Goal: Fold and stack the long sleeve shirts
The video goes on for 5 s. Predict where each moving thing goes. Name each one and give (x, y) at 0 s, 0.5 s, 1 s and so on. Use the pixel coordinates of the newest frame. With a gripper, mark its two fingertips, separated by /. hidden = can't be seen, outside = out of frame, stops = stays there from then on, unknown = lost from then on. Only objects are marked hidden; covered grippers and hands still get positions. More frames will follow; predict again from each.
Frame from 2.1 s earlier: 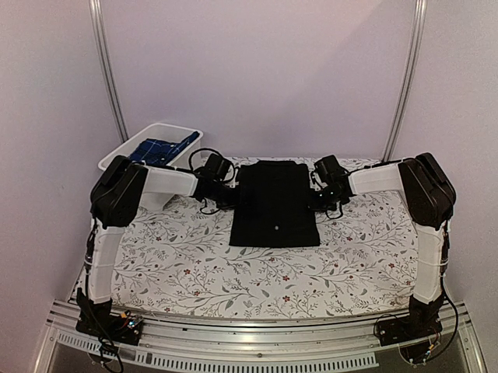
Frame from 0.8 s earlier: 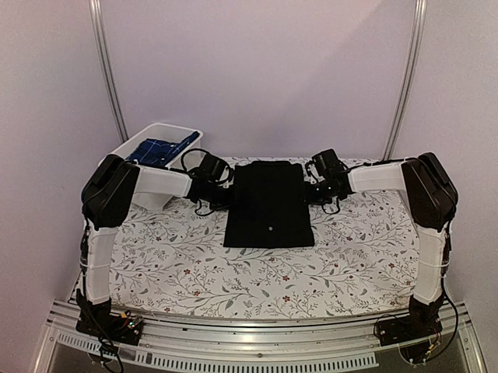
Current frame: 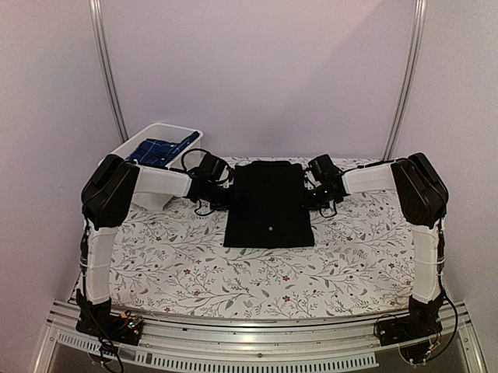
robot's left gripper: (239, 205)/(242, 204) (239, 204)/(240, 204) (234, 208)/(234, 208) (230, 206)/(230, 206) (222, 196)/(231, 194) (232, 236)/(236, 234) (221, 244)/(226, 242) (218, 248)/(224, 247) (221, 250)/(227, 248) (224, 247)/(229, 246) (228, 248)/(228, 248)
robot's right gripper: (300, 205)/(301, 205) (306, 198)/(306, 198) (306, 198)/(307, 198) (305, 205)/(307, 205) (296, 200)/(306, 200) (299, 237)/(305, 237) (308, 245)/(316, 245) (311, 248)/(319, 248) (310, 248)/(316, 249) (310, 248)/(315, 248) (311, 248)/(312, 248)

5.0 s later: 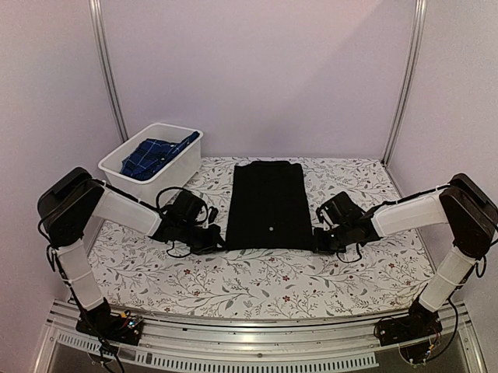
black button-up shirt: (269, 206) (272, 214) (267, 220) (267, 206) (268, 223) (270, 249) (269, 242) stops
robot's left gripper: (228, 248)/(228, 248) (230, 253)/(230, 253) (225, 244)/(225, 244) (229, 181)/(229, 181) (229, 213)/(229, 213) (226, 215)/(226, 215) (227, 209)/(227, 209) (216, 205)/(230, 202) (248, 243)/(250, 243) (249, 253)/(251, 253) (250, 245)/(253, 245)
robot's right gripper: (311, 248)/(312, 248) (315, 253)/(316, 253) (312, 238)/(312, 238) (295, 173)/(295, 173) (301, 213)/(302, 213) (312, 229)/(312, 229) (309, 214)/(309, 214) (303, 212)/(317, 213) (272, 243)/(275, 243) (274, 252)/(285, 251) (300, 239)/(315, 242)

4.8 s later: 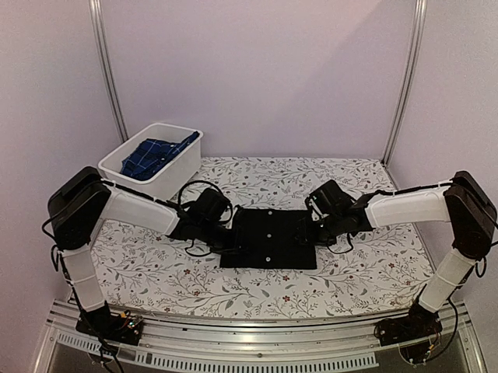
black button-up shirt: (268, 239) (268, 239) (269, 239) (270, 239) (274, 237) (288, 228) (308, 213) (330, 193) (302, 215) stops
robot's left gripper: (248, 250)/(250, 250) (257, 235)/(259, 235) (269, 239)/(272, 239) (271, 239)/(273, 239) (264, 235)/(267, 234) (258, 229)/(260, 229) (277, 226)/(279, 225) (258, 208)/(262, 207) (232, 211)/(239, 209) (251, 216)/(259, 214) (248, 223)/(256, 221)
robot's right gripper: (292, 239)/(308, 241) (304, 240)/(318, 244) (304, 238)/(317, 243) (300, 240)/(307, 242) (308, 239)/(310, 240) (312, 211)/(313, 211) (339, 190)/(340, 191) (310, 164)/(321, 166) (272, 205)/(297, 206) (336, 209)/(355, 218) (333, 210)/(346, 217)

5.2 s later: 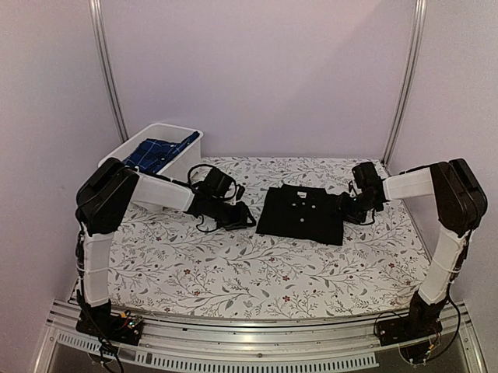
black button-up shirt: (302, 215) (304, 218) (321, 227) (338, 234) (342, 235) (342, 235) (354, 241) (372, 247) (375, 245) stops
robot's left gripper: (247, 226)/(255, 224) (248, 223)/(256, 221) (249, 216)/(257, 214) (246, 218)/(254, 216) (244, 217)/(252, 215) (242, 217)/(250, 215) (242, 218)/(250, 216) (242, 218)/(250, 217) (242, 218)/(250, 217) (240, 212)/(248, 210) (210, 181)/(232, 177)
robot's right gripper: (331, 212)/(343, 218) (336, 217)/(337, 218) (372, 236)/(375, 238) (371, 222)/(385, 230) (311, 200)/(325, 205) (286, 212)/(302, 219) (295, 223)/(311, 231) (314, 234)/(331, 243) (309, 218)/(326, 227) (312, 216)/(331, 225) (304, 187)/(330, 191)

